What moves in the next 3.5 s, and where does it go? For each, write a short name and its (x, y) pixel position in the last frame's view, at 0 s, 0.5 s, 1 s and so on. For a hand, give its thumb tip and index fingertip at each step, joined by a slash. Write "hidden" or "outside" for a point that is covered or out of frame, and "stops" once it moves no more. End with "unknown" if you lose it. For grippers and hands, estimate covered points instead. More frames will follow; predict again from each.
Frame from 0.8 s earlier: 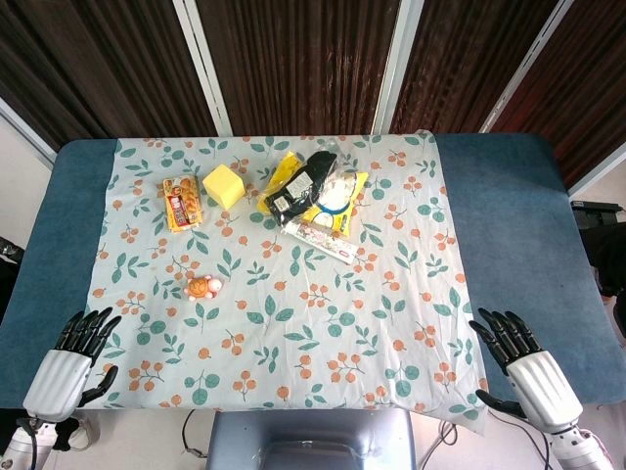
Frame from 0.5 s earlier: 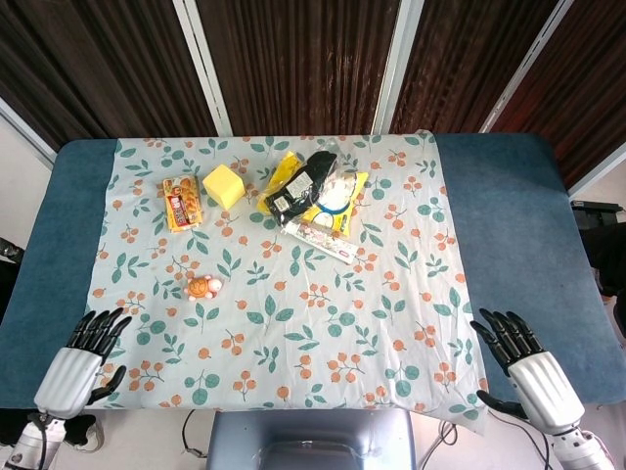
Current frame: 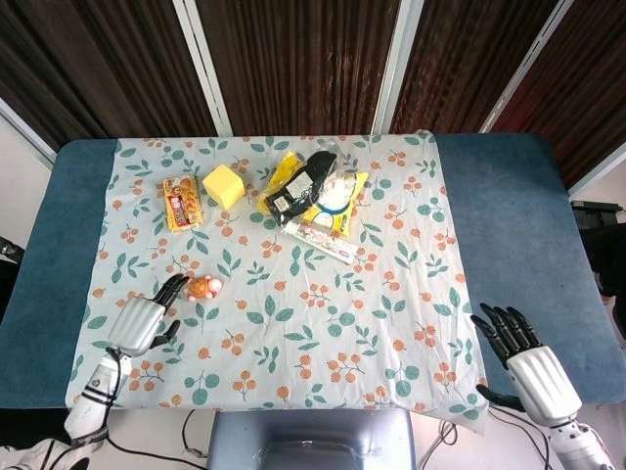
left robot hand: (178, 321)/(188, 278) (190, 304)/(198, 276) (196, 293)/(201, 275) (196, 293)/(199, 276) (201, 298)/(211, 264) (199, 298)/(206, 276) (198, 294)/(201, 277) (201, 299)/(208, 279)

